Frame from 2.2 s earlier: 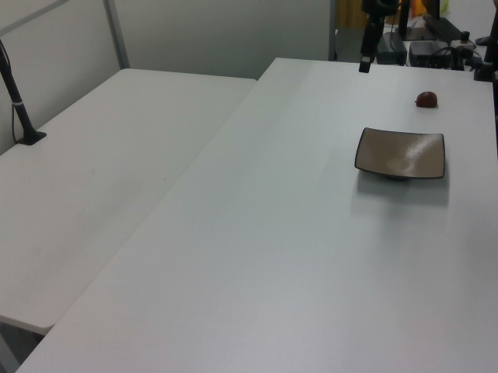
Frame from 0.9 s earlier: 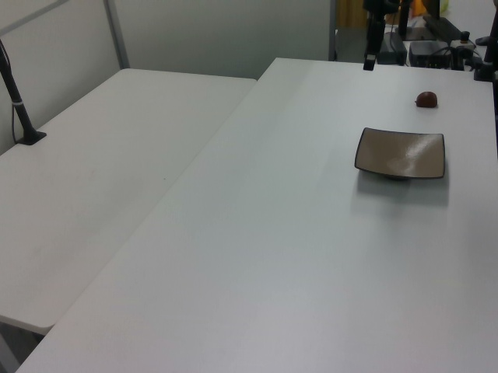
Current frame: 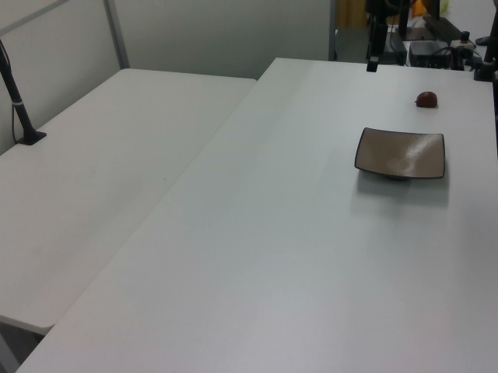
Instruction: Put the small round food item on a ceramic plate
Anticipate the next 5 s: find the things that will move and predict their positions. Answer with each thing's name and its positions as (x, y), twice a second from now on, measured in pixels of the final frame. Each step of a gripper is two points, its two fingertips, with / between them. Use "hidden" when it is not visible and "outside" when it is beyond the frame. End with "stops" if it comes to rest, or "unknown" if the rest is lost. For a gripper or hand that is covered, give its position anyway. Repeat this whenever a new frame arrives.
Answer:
gripper: (371, 61)/(372, 73) (379, 54)/(378, 65) (391, 40)/(387, 52) (401, 46)/(396, 59) (409, 58)/(407, 72) (418, 71)/(417, 86) (424, 80)/(425, 96) (427, 89)/(428, 105) (427, 96)/(428, 112) (427, 102)/(427, 109) (426, 98)/(426, 104)

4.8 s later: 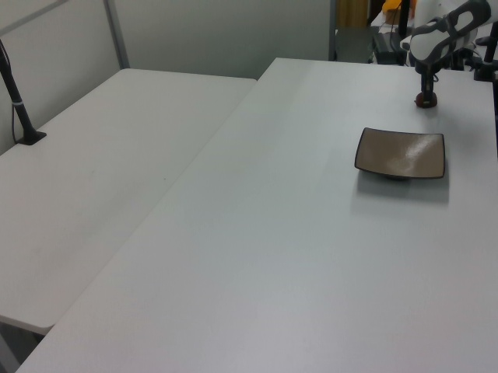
small round brown food item: (426, 99) (422, 83) (417, 63) (394, 75) (395, 100) (400, 125) (405, 155) (405, 158) stops
gripper: (426, 101)/(427, 107) (422, 86)/(423, 92) (418, 63)/(420, 68) (392, 77)/(394, 83) (392, 103)/(394, 109) (403, 128)/(405, 135) (403, 150)/(405, 157) (401, 158)/(403, 166) (398, 125)/(402, 140) (385, 76)/(389, 89) (378, 55)/(371, 67)

